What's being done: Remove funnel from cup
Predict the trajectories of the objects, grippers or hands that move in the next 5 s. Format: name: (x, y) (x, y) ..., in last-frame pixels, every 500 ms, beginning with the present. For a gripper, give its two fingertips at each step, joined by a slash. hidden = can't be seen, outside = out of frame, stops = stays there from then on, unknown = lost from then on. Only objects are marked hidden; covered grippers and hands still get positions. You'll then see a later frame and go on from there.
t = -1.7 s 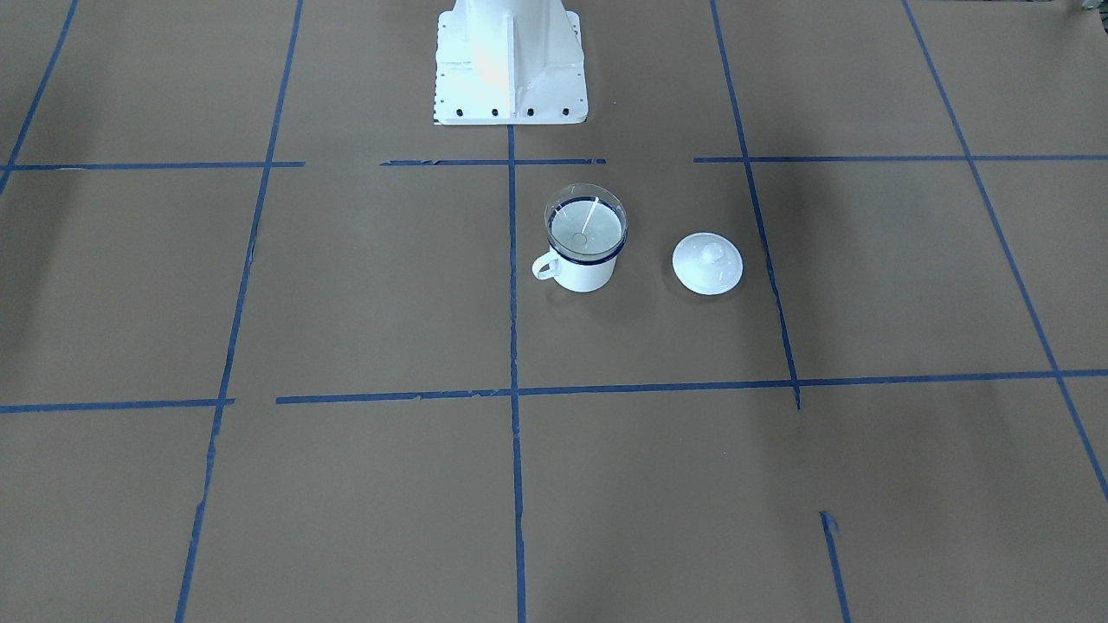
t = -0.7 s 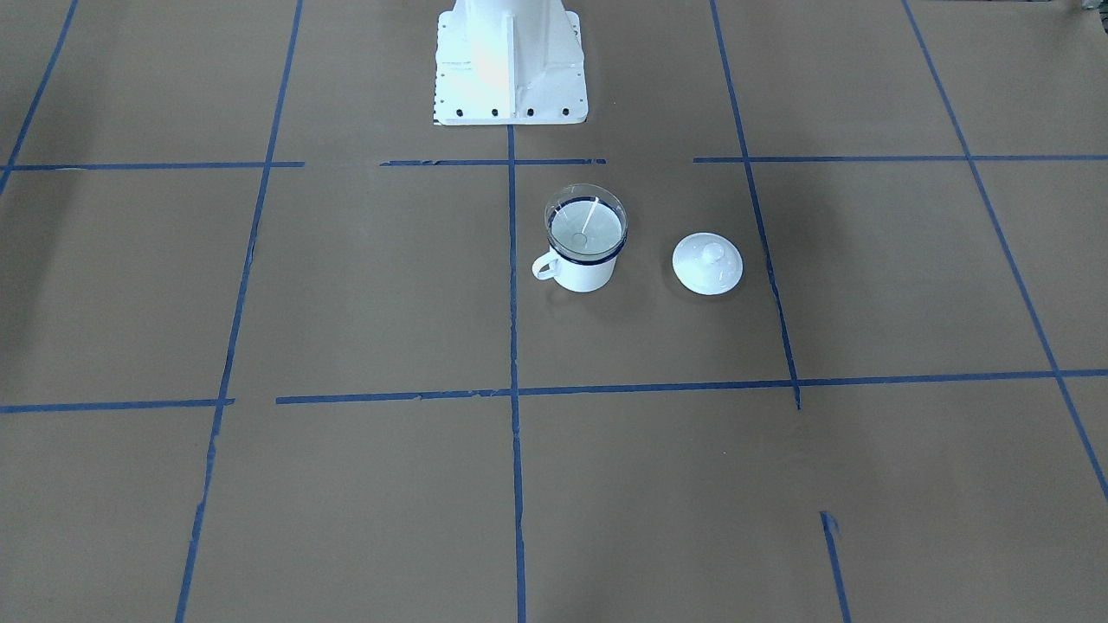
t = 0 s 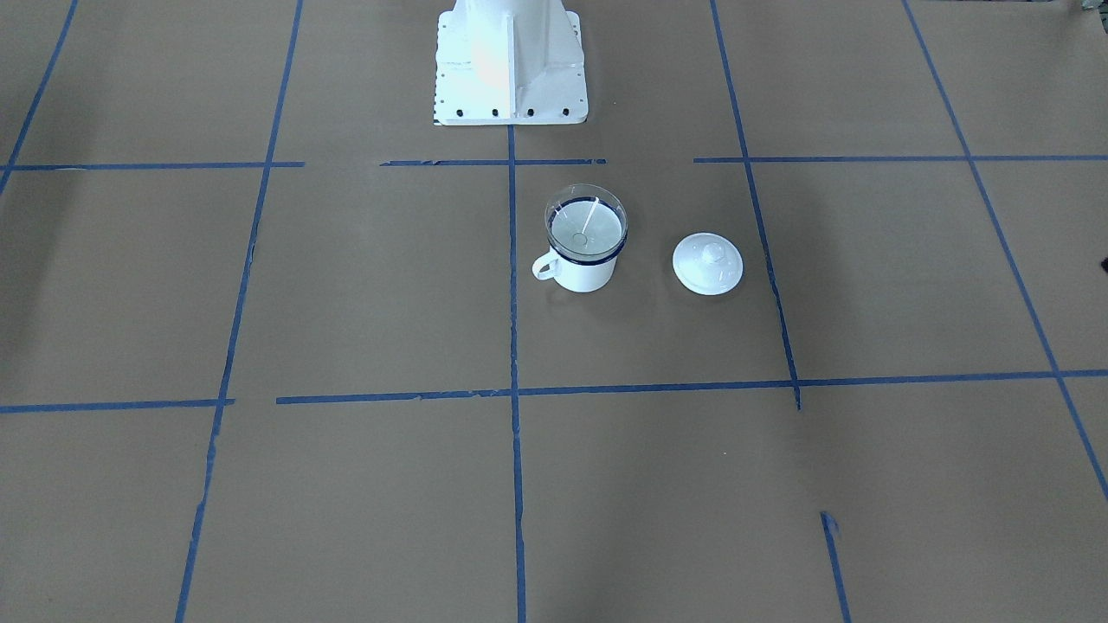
clear plastic funnel: (585, 225) (585, 225) (585, 225) (585, 225) (585, 225) (585, 225) (585, 225) (609, 222) (635, 219) (672, 287) (717, 400)
robot's left gripper: outside/(1106, 275) (869, 285)/(801, 276) (664, 238)/(597, 250) (590, 226)/(530, 243) (571, 234)/(538, 243) (567, 233)/(538, 241) (552, 235)/(549, 236) (548, 217)/(546, 217) (577, 200)/(574, 201) (645, 301)/(643, 302) (718, 450)/(718, 452)

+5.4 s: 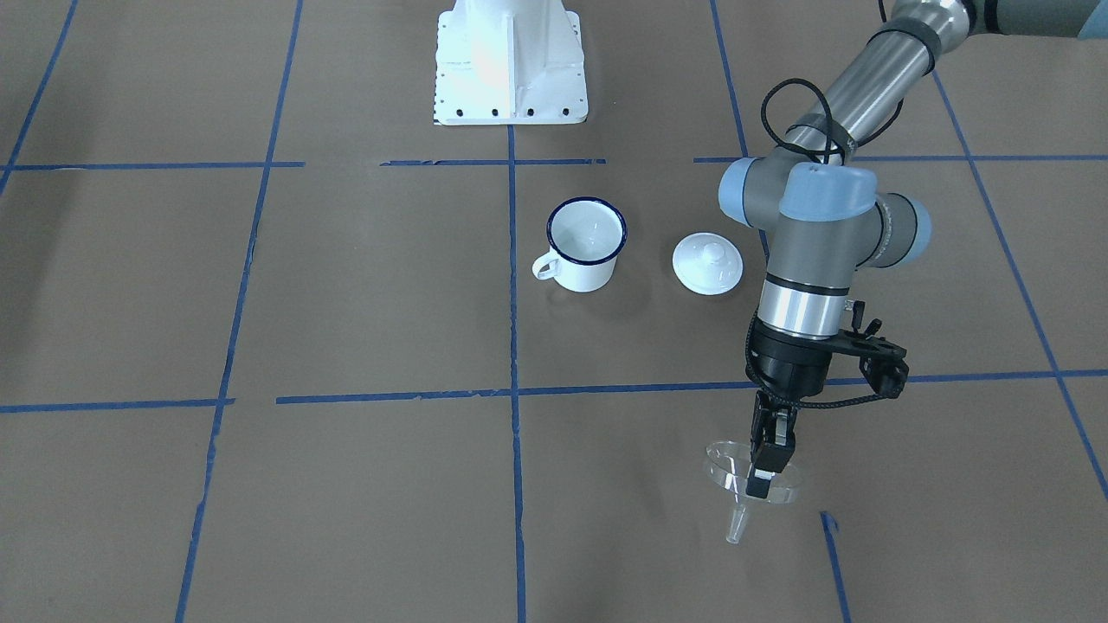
robot's left gripper: (754, 493)/(754, 494) (767, 507)/(768, 509) (764, 507)/(764, 508) (754, 492)/(756, 509) (755, 440)/(741, 467) (799, 348)/(749, 354) (785, 274)/(727, 270) (733, 246)/(677, 247) (734, 246)/(678, 249) (739, 254)/(684, 253) (731, 257)/(692, 257)

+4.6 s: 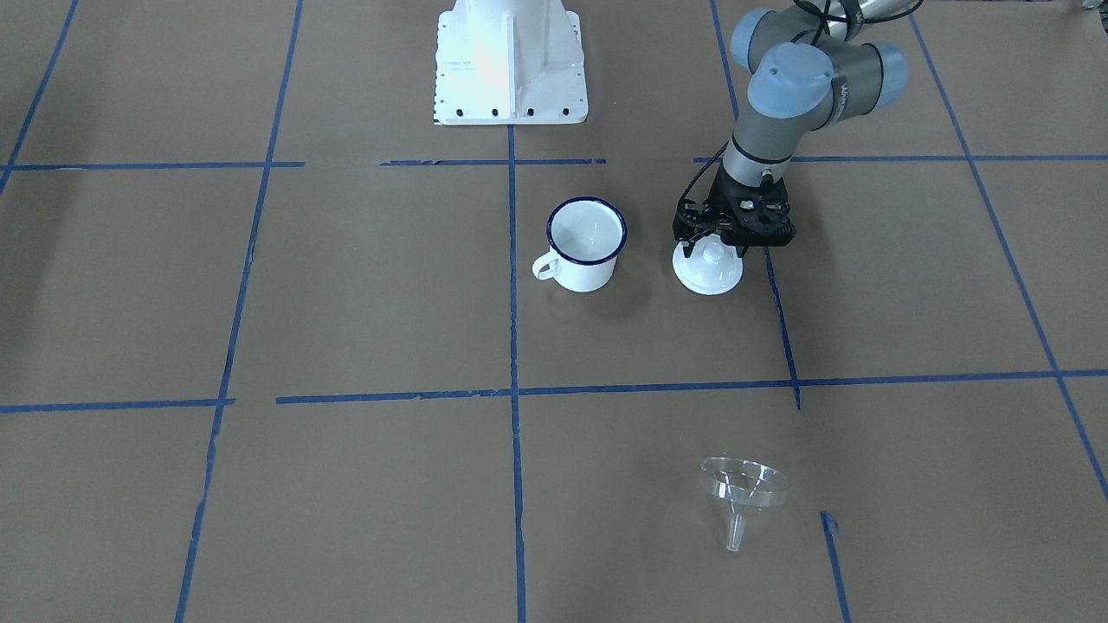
white round lid: (708, 263) (711, 263) (713, 263) (713, 262) (712, 262) (699, 253) (664, 231) (616, 223) (587, 223) stops
robot's left gripper: (738, 255)/(685, 254) (730, 257)/(695, 257) (735, 256)/(702, 257) (737, 259)/(705, 260) (734, 260)/(707, 261) (730, 252)/(708, 253) (696, 224)/(672, 227) (625, 216)/(601, 221) (601, 212)/(578, 217) stops

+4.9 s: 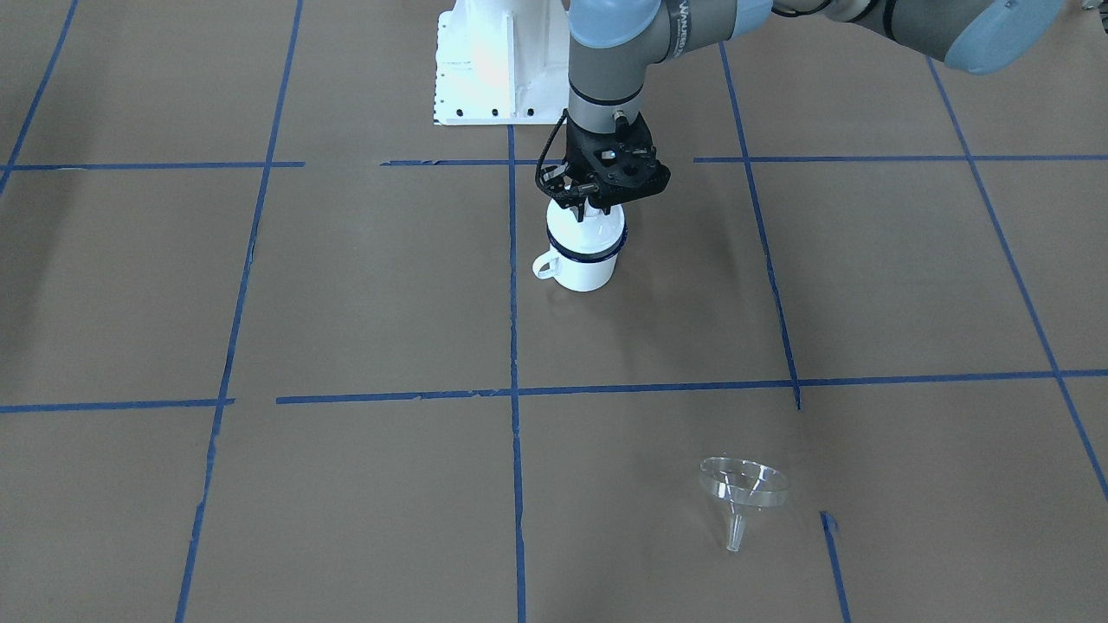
robot's left gripper: (602, 213)/(580, 219) (602, 215)/(580, 221) (603, 215)/(580, 221) (610, 222)/(587, 229) (610, 229)/(587, 235) (611, 229)/(583, 237) (636, 218)/(574, 233) (745, 225)/(673, 224) (1035, 252)/(954, 236) outside outside

